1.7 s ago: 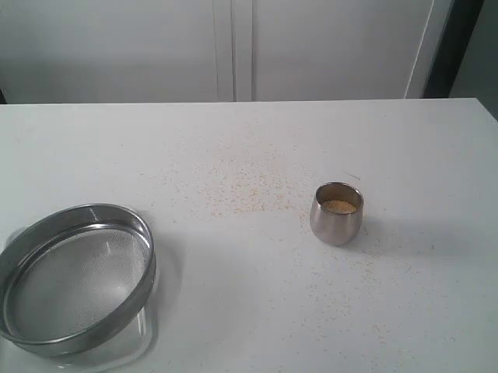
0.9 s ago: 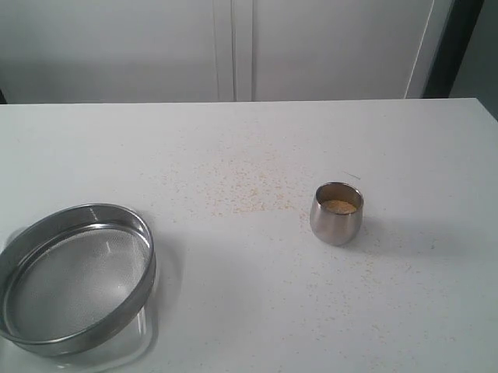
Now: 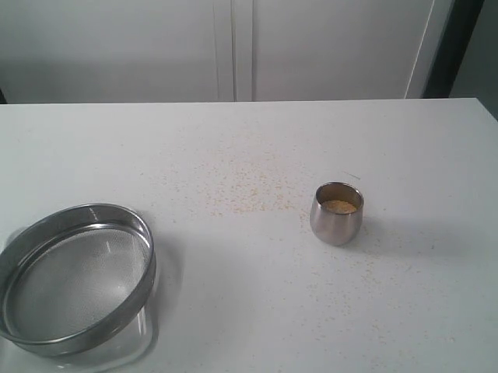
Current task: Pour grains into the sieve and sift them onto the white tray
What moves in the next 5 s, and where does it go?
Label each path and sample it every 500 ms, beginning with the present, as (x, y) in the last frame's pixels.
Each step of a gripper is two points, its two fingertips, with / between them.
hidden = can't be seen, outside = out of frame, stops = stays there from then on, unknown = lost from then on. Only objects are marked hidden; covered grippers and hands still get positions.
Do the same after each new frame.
small steel cup: (336, 214) (336, 214) (336, 214) (336, 214) (336, 214) (336, 214) (336, 214) (336, 214) (337, 212) (340, 206) (345, 192)
yellow and white grains: (338, 213) (338, 213) (338, 213) (338, 213) (338, 213) (338, 213) (338, 213) (338, 213) (338, 212) (342, 206) (347, 192)
robot's right gripper: outside (489, 87)/(489, 87) (380, 167)/(380, 167) (323, 210)/(377, 186) (316, 200)/(367, 169) (311, 210)/(359, 181) (308, 218)/(353, 190) (307, 227)/(349, 199) (310, 218)/(344, 196) (314, 217)/(348, 195) (317, 200)/(351, 172)

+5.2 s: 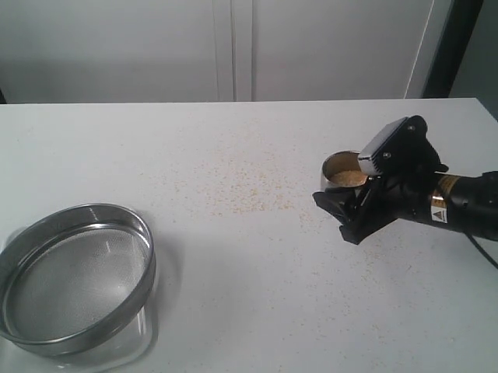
small steel cup: (346, 184) (316, 194) (286, 204) (239, 208) (189, 198) (137, 189) (120, 196) (103, 203) (93, 208) (98, 209) (102, 210)
yellow and white grains: (348, 184) (319, 195) (289, 207) (243, 208) (191, 198) (138, 190) hidden hidden hidden hidden hidden
robot's right gripper: (318, 198)/(351, 165) (297, 205)/(327, 164) (256, 230)/(287, 184) (207, 238)/(243, 187) (159, 212)/(201, 157) (112, 213)/(155, 156) (79, 232)/(109, 166) (76, 234)/(92, 168) (91, 252)/(84, 189) (103, 242)/(83, 184) (103, 241)/(75, 188)

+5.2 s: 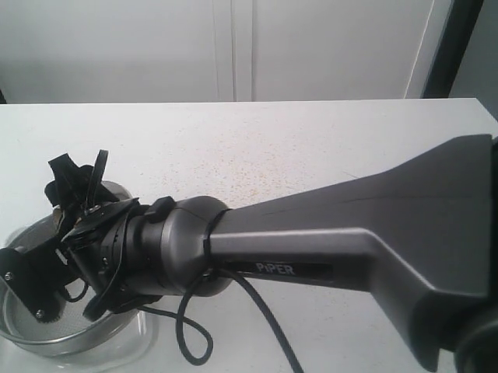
small steel cup: (103, 210) (106, 205) (106, 200) (108, 194) (107, 186) (100, 180) (82, 185) (73, 190) (80, 178) (97, 195) (109, 173)
robot's right gripper: (101, 241)/(70, 190) (110, 233)/(73, 188) (112, 225)/(69, 184) (115, 216)/(70, 177) (117, 206)/(69, 169) (111, 200)/(59, 166) (103, 198)/(38, 179) (89, 208)/(26, 184) (91, 196)/(32, 167) (109, 217)/(53, 190) (77, 220)/(52, 162)

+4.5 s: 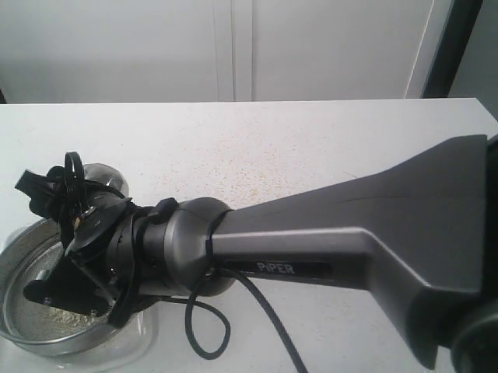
small steel cup: (97, 195) (109, 173) (122, 151) (134, 128) (207, 135) (254, 132) (267, 123) (282, 97) (320, 107) (339, 126) (336, 166)
robot's right gripper: (109, 217)/(53, 190) (77, 220)/(52, 162) (87, 179)/(115, 124) (103, 139)/(151, 108) (176, 144)/(221, 118) (227, 134)/(276, 119) (232, 126)/(282, 106) (236, 120)/(287, 94) (245, 134)/(296, 116) (310, 121)/(364, 109) (307, 161)/(355, 149)

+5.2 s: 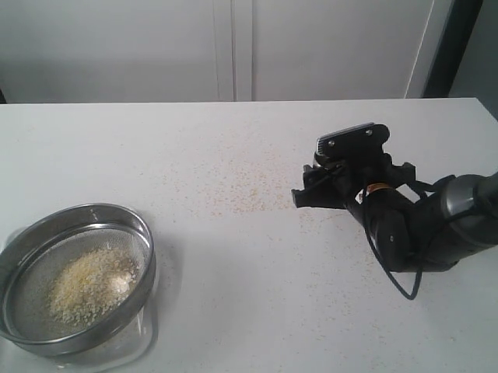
robot's right gripper: (308, 171)/(355, 160) (310, 176)/(354, 167) (309, 181)/(353, 171) (306, 168)/(352, 158) (310, 115)/(357, 107) (325, 177)/(331, 175) (340, 245)/(340, 245) (315, 249)/(315, 249) stops

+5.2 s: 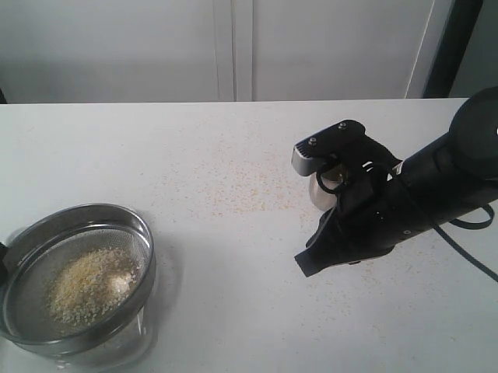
round metal sieve: (75, 278) (75, 278) (75, 278) (75, 278) (75, 278) (76, 277) (78, 275) (61, 246) (43, 245) (48, 274) (50, 265)
yellow and white grains: (92, 286) (92, 286) (92, 286) (92, 286) (92, 286) (92, 285) (94, 283) (80, 254) (62, 249) (68, 276) (68, 267)
robot's left gripper: outside/(23, 227) outside/(36, 222) (2, 225)/(43, 227) (10, 232)/(50, 231) (20, 230)/(43, 229) (29, 232)/(38, 231) (26, 223)/(34, 222) outside/(6, 205) outside outside outside
robot's right gripper: (315, 250)/(315, 250) (314, 249)/(314, 249) (314, 248)/(314, 248) (314, 247)/(314, 247) (314, 243)/(314, 243) (314, 242)/(314, 242) (313, 242)/(313, 242) (313, 242)/(313, 242) (313, 242)/(313, 242) (313, 238)/(313, 238) (313, 236)/(313, 236)

